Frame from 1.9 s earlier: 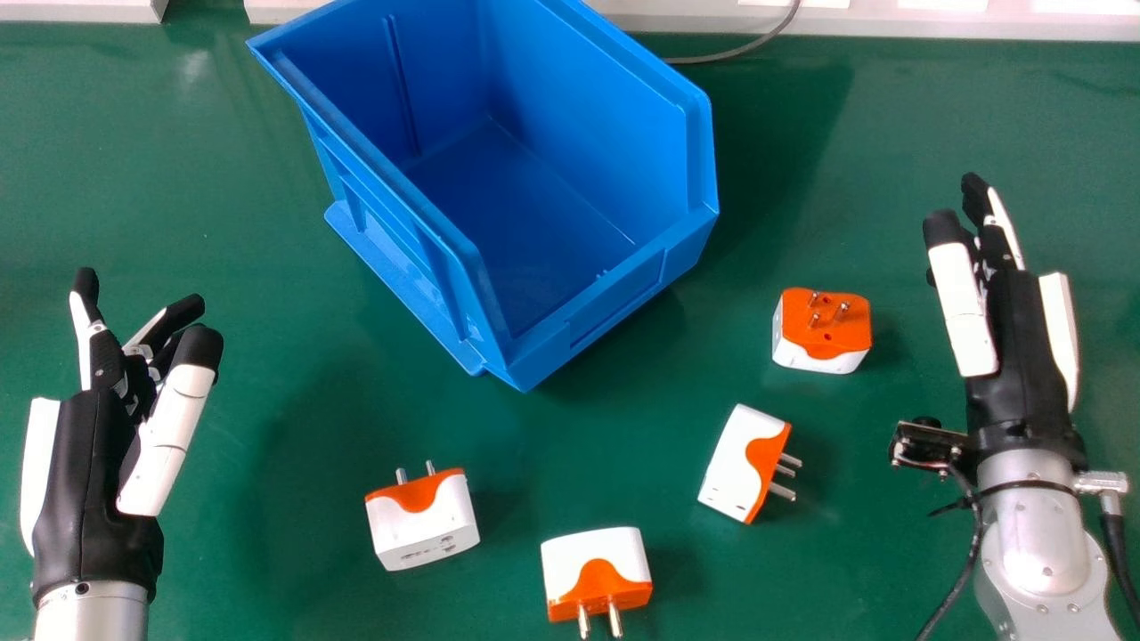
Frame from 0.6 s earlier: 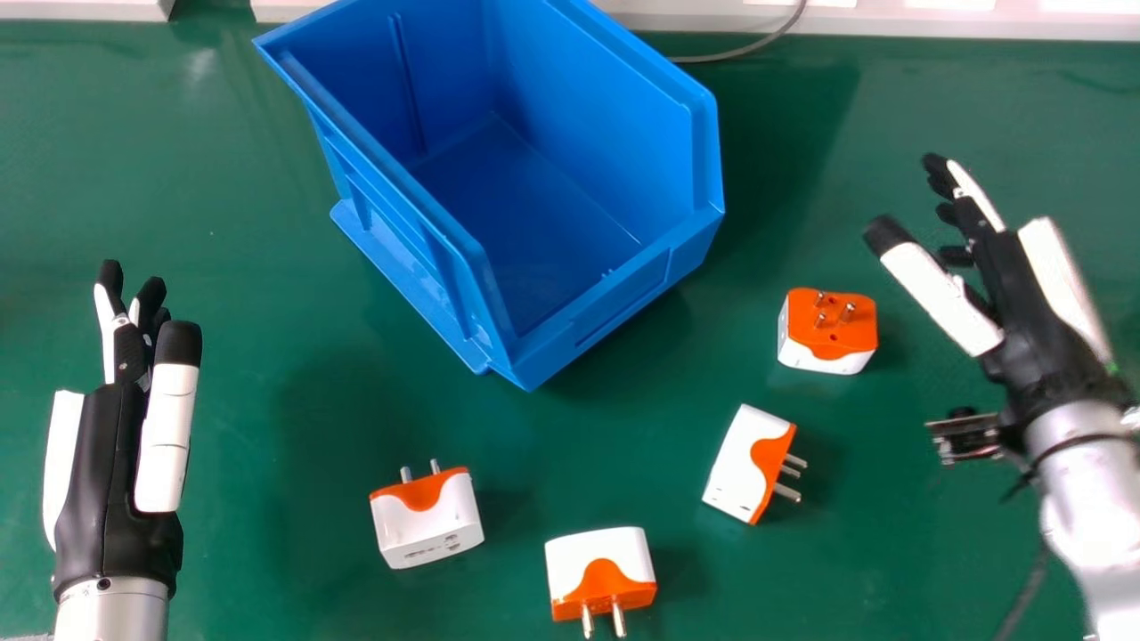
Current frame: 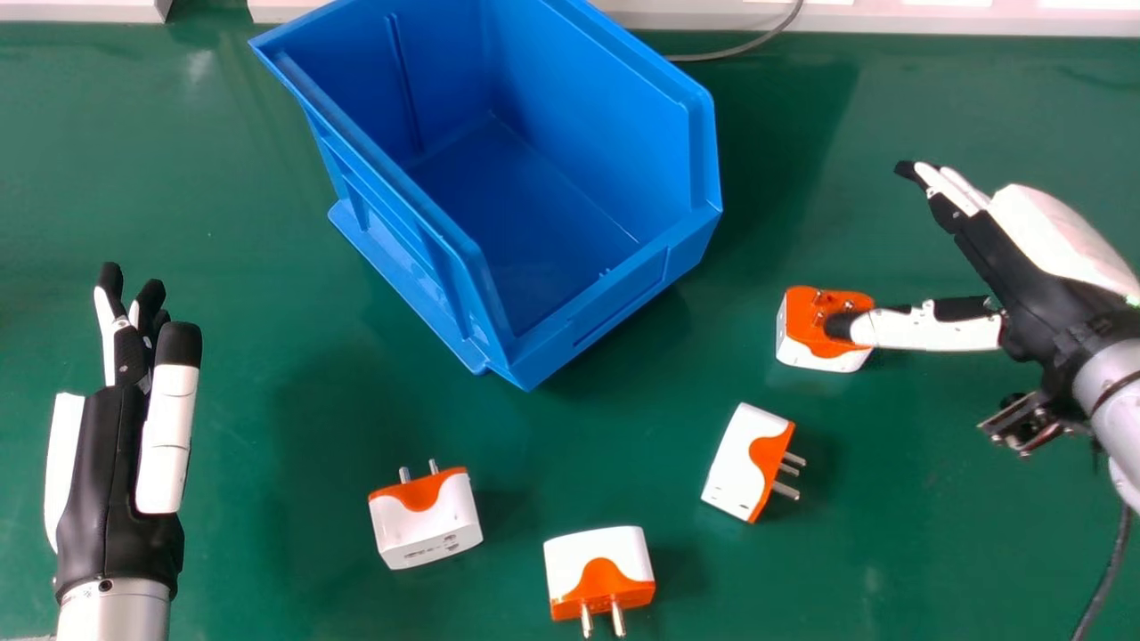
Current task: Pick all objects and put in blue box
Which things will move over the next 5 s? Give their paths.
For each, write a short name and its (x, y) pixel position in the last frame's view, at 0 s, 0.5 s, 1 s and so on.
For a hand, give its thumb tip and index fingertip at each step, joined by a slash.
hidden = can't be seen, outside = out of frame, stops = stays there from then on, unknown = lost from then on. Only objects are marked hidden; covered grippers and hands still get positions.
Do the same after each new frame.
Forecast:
white and orange plug adapter: (823, 328) (823, 328) (823, 328) (823, 328) (821, 329) (818, 329) (816, 327) (815, 325) (838, 316) (849, 290) (750, 218)
left robot hand: (182, 329)/(110, 269) (180, 329)/(109, 271) (176, 329)/(105, 269) (173, 331)/(98, 262) (176, 331)/(98, 260) (180, 338)/(100, 265) (179, 335)/(95, 262) (178, 332)/(91, 258) (183, 321)/(92, 247) (192, 305)/(99, 234) (207, 293)/(115, 228)
right robot hand: (832, 326)/(900, 169) (848, 402)/(860, 226) (832, 418)/(830, 260) (821, 406)/(823, 269) (816, 390)/(823, 269) (803, 377)/(821, 271) (806, 375)/(812, 274) (808, 372)/(803, 277) (833, 364)/(822, 269) (846, 343)/(830, 243) (746, 279)/(724, 167)

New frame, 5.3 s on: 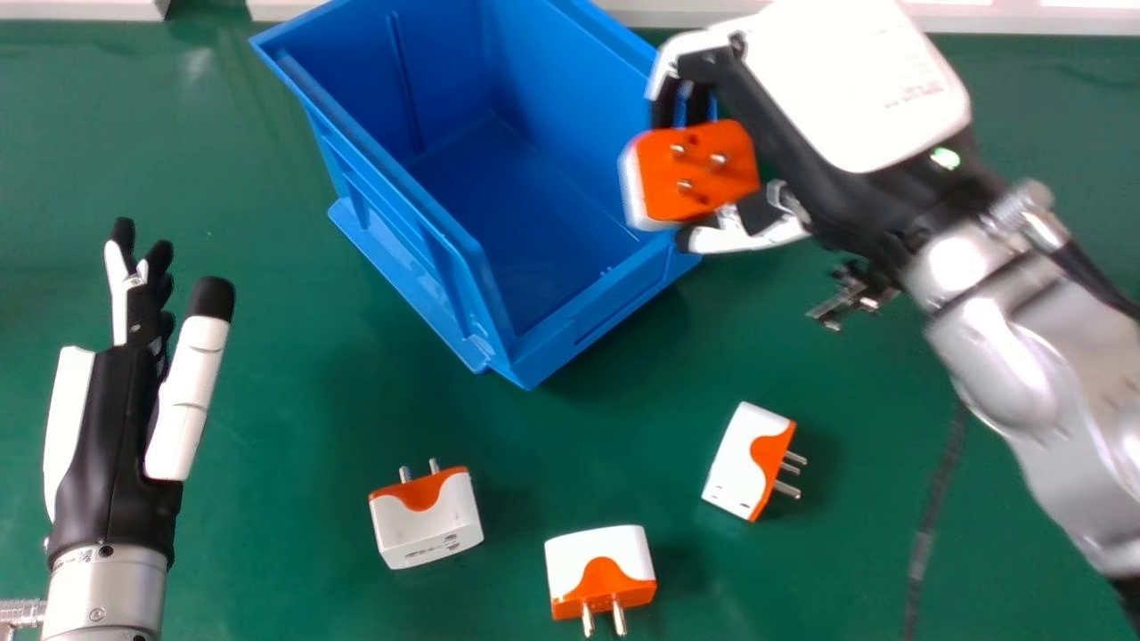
white and orange plug adapter: (691, 174) (570, 137) (524, 166) (511, 190) (520, 209) (529, 229) stops
right robot hand: (686, 240)/(661, 121) (572, 198)/(540, 85) (536, 217)/(502, 120) (535, 237)/(496, 123) (557, 258)/(513, 106) (579, 278)/(529, 89) (630, 344)/(603, 132) (682, 458)/(705, 246) (699, 509)/(739, 315) (702, 514)/(727, 331) (703, 520)/(719, 350)

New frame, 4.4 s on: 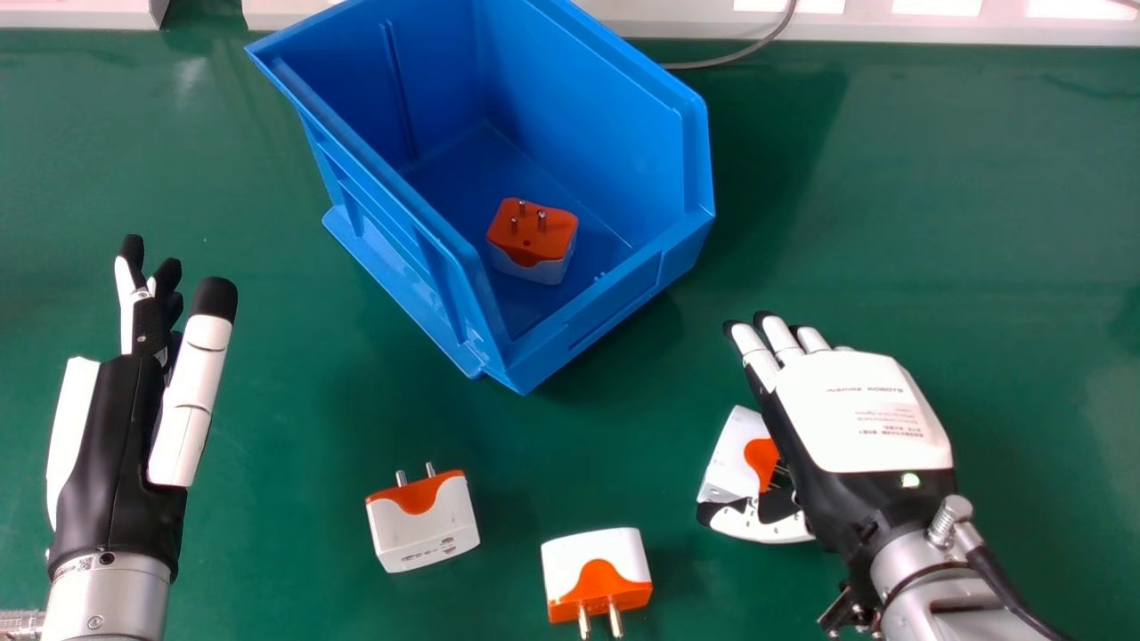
white and orange plug adapter: (748, 463) (748, 463) (748, 463) (743, 461) (743, 458) (741, 448) (721, 396) (631, 203) (559, 144) (546, 164) (519, 176)
left robot hand: (217, 285)/(132, 240) (218, 282)/(134, 237) (219, 280)/(137, 233) (208, 274)/(126, 224) (205, 274)/(125, 224) (201, 272)/(123, 224) (198, 269)/(122, 223) (202, 264)/(127, 221) (206, 271)/(130, 227) stops
right robot hand: (702, 513)/(729, 328) (703, 519)/(721, 346) (704, 525)/(712, 365) (702, 524)/(705, 372) (702, 520)/(711, 411) (698, 512)/(709, 397) (678, 465)/(686, 340) (596, 289)/(586, 151) (536, 227)/(513, 104) (533, 234)/(501, 127) (511, 232)/(476, 100)

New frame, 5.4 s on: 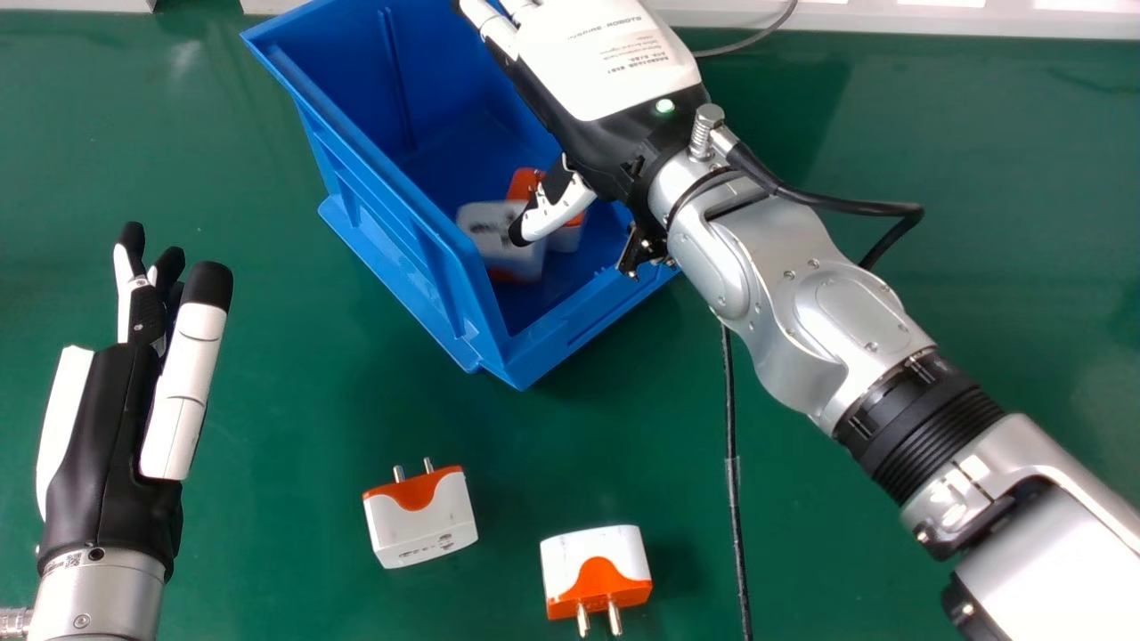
white and orange plug adapter: (501, 240) (481, 231) (479, 235) stops
left robot hand: (214, 269)/(134, 228) (212, 265)/(134, 224) (218, 284)/(137, 233) (224, 302)/(140, 242) (228, 313)/(143, 247) (228, 312)/(145, 245) (230, 308)/(145, 243) (239, 297)/(141, 246) (234, 288)/(143, 243) stops
right robot hand: (511, 235)/(456, 4) (541, 260)/(486, 18) (583, 407)/(533, 181) (625, 553)/(579, 345) (641, 639)/(601, 442) (618, 639)/(587, 438) (601, 639)/(573, 438) (589, 639)/(565, 456) (580, 639)/(546, 463) (576, 639)/(540, 462) (574, 639)/(534, 472)

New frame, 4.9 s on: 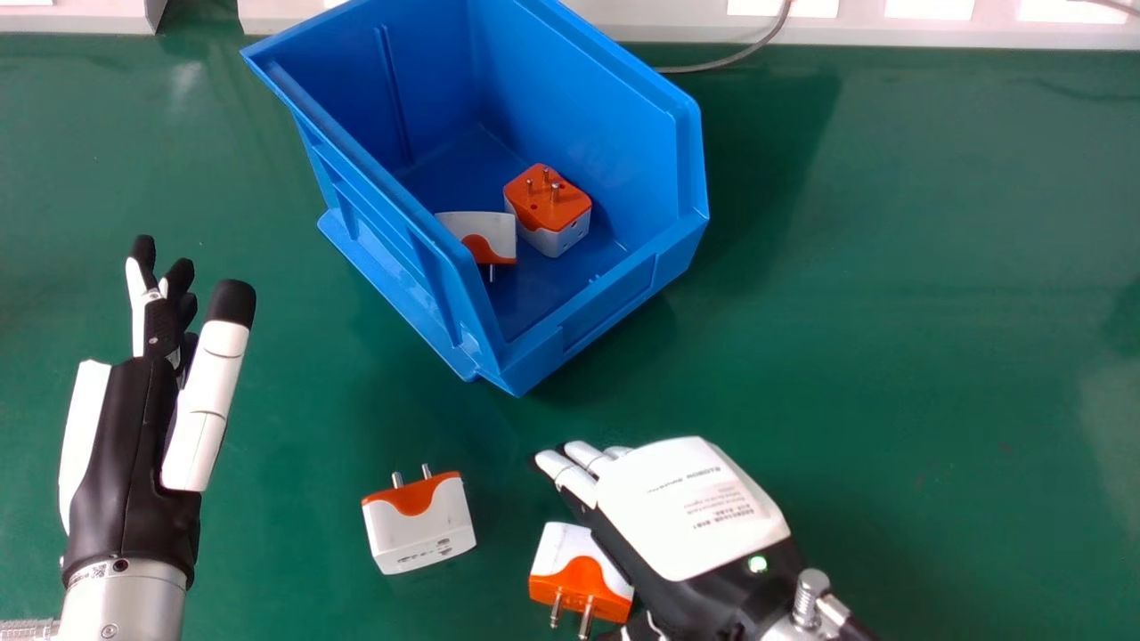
white and orange plug adapter: (582, 575) (582, 575) (591, 577) (590, 570) (597, 557) (618, 540) (619, 540) (616, 548) (615, 580) stops
right robot hand: (570, 639)/(536, 459) (591, 639)/(524, 524) (607, 632)/(581, 527) (607, 623)/(581, 520) (616, 611)/(597, 507) (641, 588)/(622, 489) (647, 578)/(623, 485) (645, 594)/(616, 484) (655, 639)/(579, 456) (632, 639)/(577, 415) (623, 639)/(545, 447)

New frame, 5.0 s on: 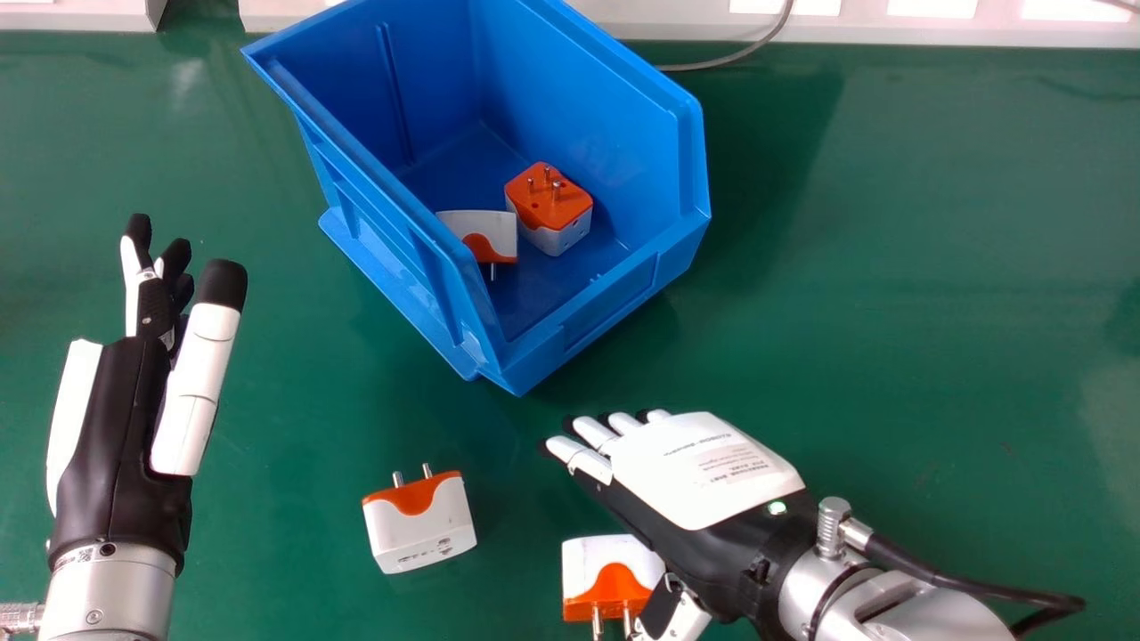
white and orange plug adapter: (615, 580) (615, 580) (615, 582) (616, 583) (634, 601) (658, 616) stops
left robot hand: (226, 267)/(139, 221) (232, 260)/(142, 210) (227, 259)/(139, 208) (223, 257)/(135, 205) (219, 255)/(131, 199) (219, 251)/(130, 193) (219, 248)/(133, 191) (214, 292)/(130, 226) (208, 347)/(126, 271) (218, 351)/(132, 277) (233, 342)/(142, 273)
right robot hand: (623, 639)/(545, 447) (616, 639)/(518, 459) (607, 639)/(519, 482) (597, 639)/(520, 504) (591, 639)/(531, 548) (577, 625)/(554, 554) (582, 574)/(565, 501) (608, 531)/(585, 446) (637, 491)/(608, 392) (650, 531)/(607, 401) (659, 592)/(599, 427)

